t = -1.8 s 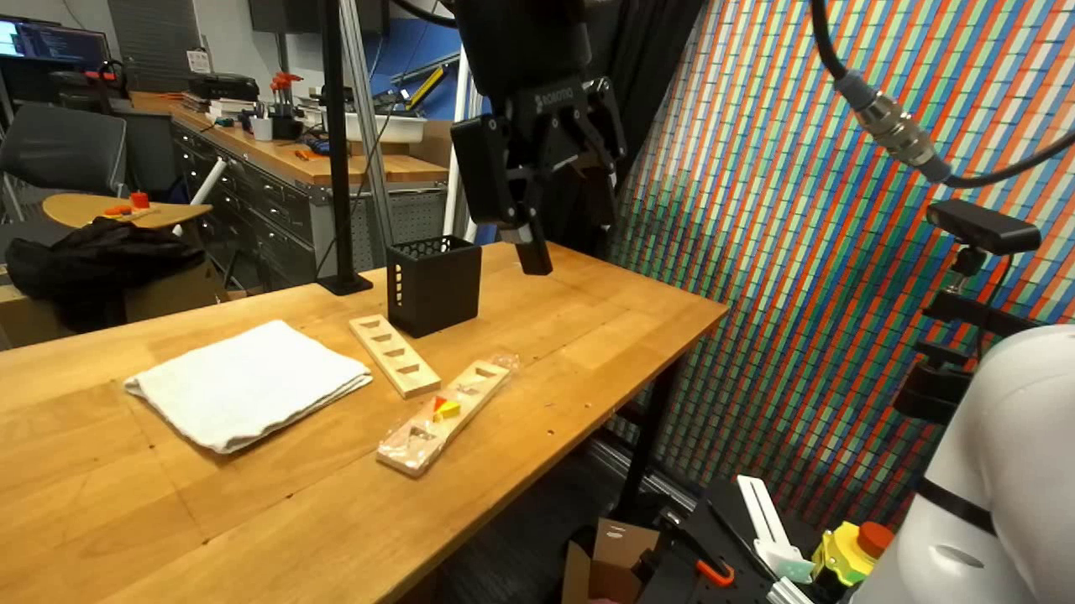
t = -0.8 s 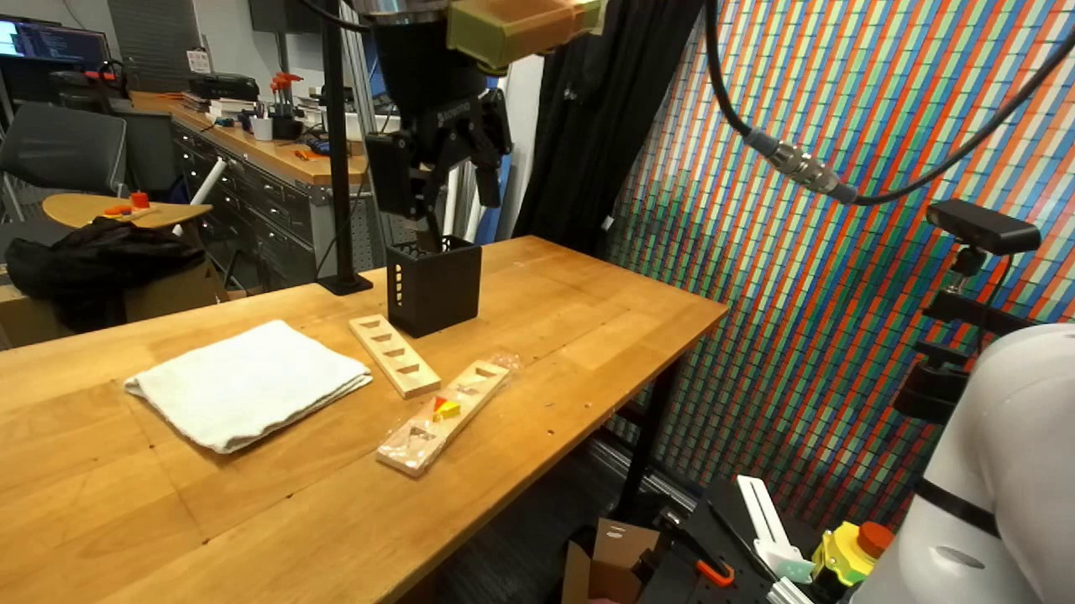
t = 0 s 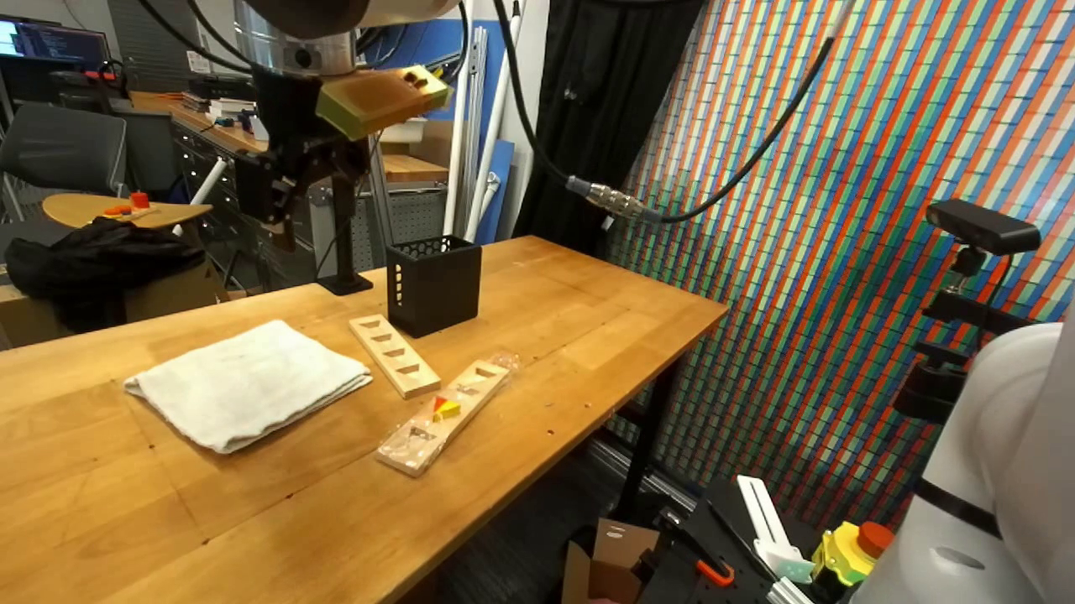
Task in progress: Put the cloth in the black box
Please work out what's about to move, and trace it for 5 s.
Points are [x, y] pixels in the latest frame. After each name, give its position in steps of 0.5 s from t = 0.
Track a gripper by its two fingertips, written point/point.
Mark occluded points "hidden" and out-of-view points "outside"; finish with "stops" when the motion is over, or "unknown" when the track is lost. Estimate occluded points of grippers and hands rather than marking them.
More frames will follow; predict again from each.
white cloth: [249, 384] [249, 384] [249, 384] [244, 386] [229, 392] [193, 406] [183, 394] [184, 369] [246, 312] [337, 238] [415, 184]
gripper: [344, 213]/[290, 246] [295, 240]/[240, 274] [275, 284]/[221, 320] [261, 348]/[207, 390] [241, 378]/[188, 421] [188, 394]/[163, 411] [138, 391]/[124, 399] [151, 337]/[137, 344] [236, 247]/[224, 254] [333, 173]/[324, 177] [411, 151]/[405, 155]

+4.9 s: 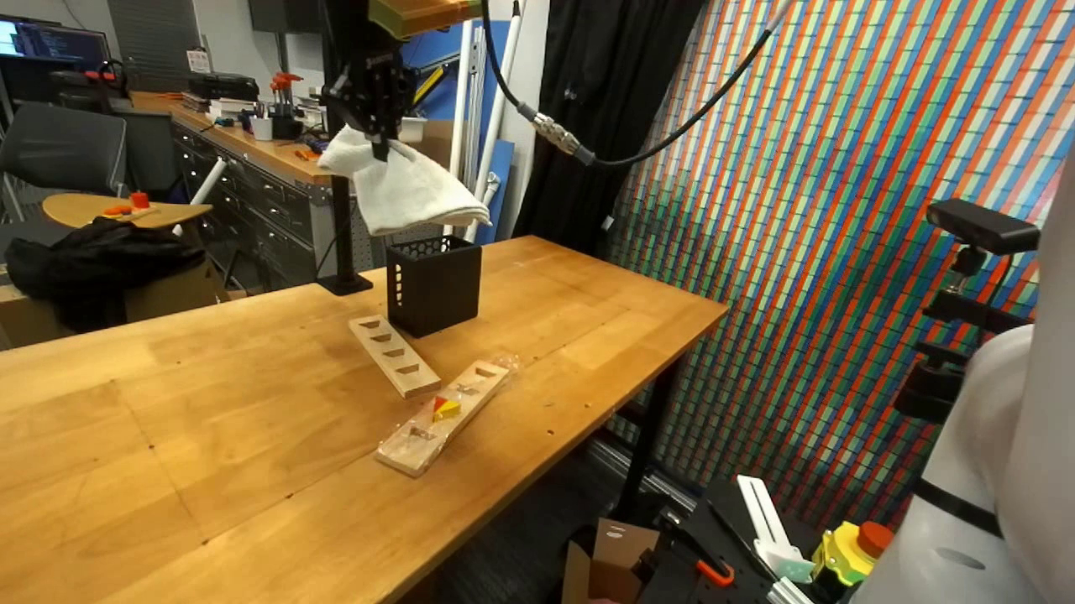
white cloth: [403, 185] [446, 181] [445, 207] [442, 235] [442, 253] stops
gripper: [392, 153]/[384, 157] [440, 155]/[434, 159] [437, 184]/[432, 187] [437, 216]/[433, 219] [436, 245]/[431, 248] [435, 263]/[430, 266] [434, 289]/[429, 291] [434, 292]/[429, 294] [439, 257]/[422, 264] [443, 216]/[417, 228] [456, 189]/[434, 201]

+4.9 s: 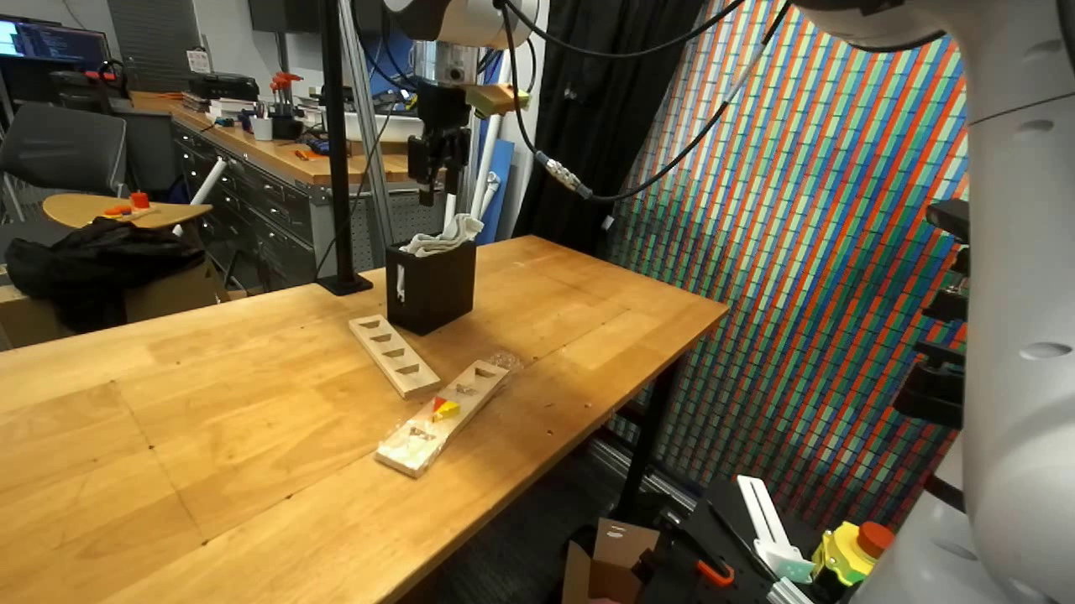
white cloth: [435, 257] [435, 257] [435, 257] [435, 257] [435, 257] [434, 257] [422, 262] [422, 264] [420, 268] [421, 283] [423, 287]
gripper: [451, 193]/[429, 205] [462, 191]/[438, 203] [466, 196]/[437, 206] [470, 212]/[441, 222] [469, 227]/[443, 236] [454, 237]/[449, 239] [433, 237]/[430, 239] [432, 244]/[429, 246] [429, 252]/[426, 253] [431, 292]/[428, 294] [431, 294]/[428, 296]

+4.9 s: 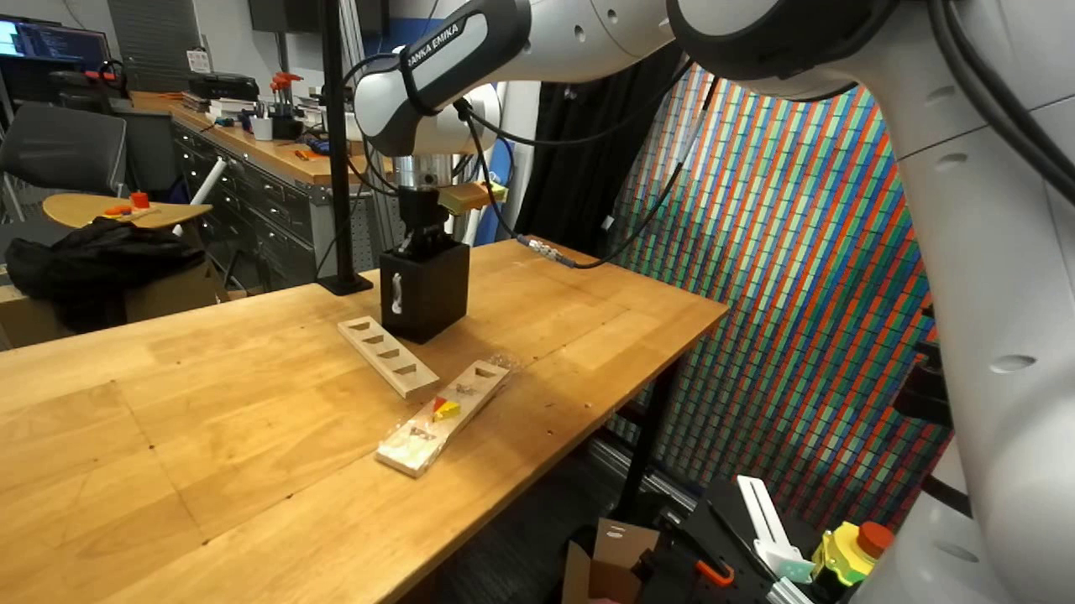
gripper: [431, 294]/[428, 296] [433, 258]/[418, 266] [439, 201]/[419, 213] [426, 215]/[423, 217] [427, 236]/[426, 236] [431, 266]/[430, 266] [432, 292]/[431, 292] [427, 302]/[427, 303] [420, 288]/[420, 288] [427, 212]/[427, 212] [445, 168]/[438, 172]

